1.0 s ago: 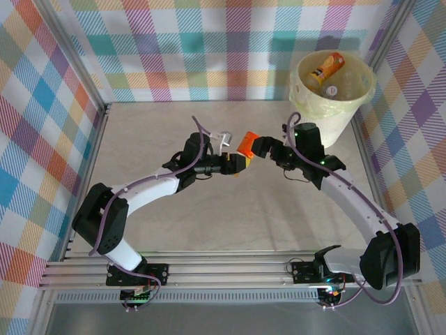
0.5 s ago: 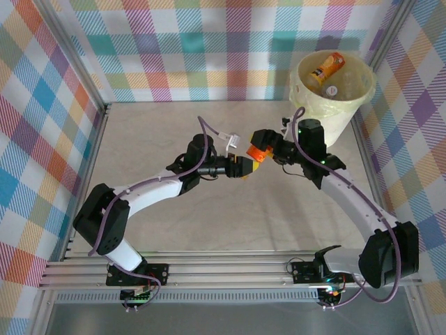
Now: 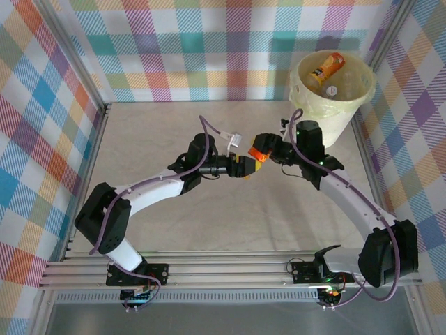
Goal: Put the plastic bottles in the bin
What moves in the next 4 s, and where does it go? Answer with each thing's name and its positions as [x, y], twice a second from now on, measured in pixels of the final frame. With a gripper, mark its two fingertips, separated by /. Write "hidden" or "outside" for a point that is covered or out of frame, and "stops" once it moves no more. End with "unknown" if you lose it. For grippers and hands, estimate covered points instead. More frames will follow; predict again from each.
orange-labelled plastic bottle: [258, 155] [290, 119] [322, 83] [330, 72] [325, 76] stops
robot's left gripper: [252, 163]/[260, 165] [225, 144]/[243, 148] [194, 150]/[217, 149] [182, 153]/[207, 150] [154, 158]/[179, 149] [136, 163]/[160, 151] [115, 172]/[140, 160] [128, 176]/[152, 169] [139, 170]/[162, 166]
robot's right gripper: [253, 141]/[261, 146] [294, 89]/[307, 92] [351, 53]/[365, 61] [333, 46]/[349, 60] [339, 56]/[363, 72] [332, 74]/[355, 88] [320, 135]/[343, 146] [300, 165]/[323, 170] [289, 165]/[312, 164]

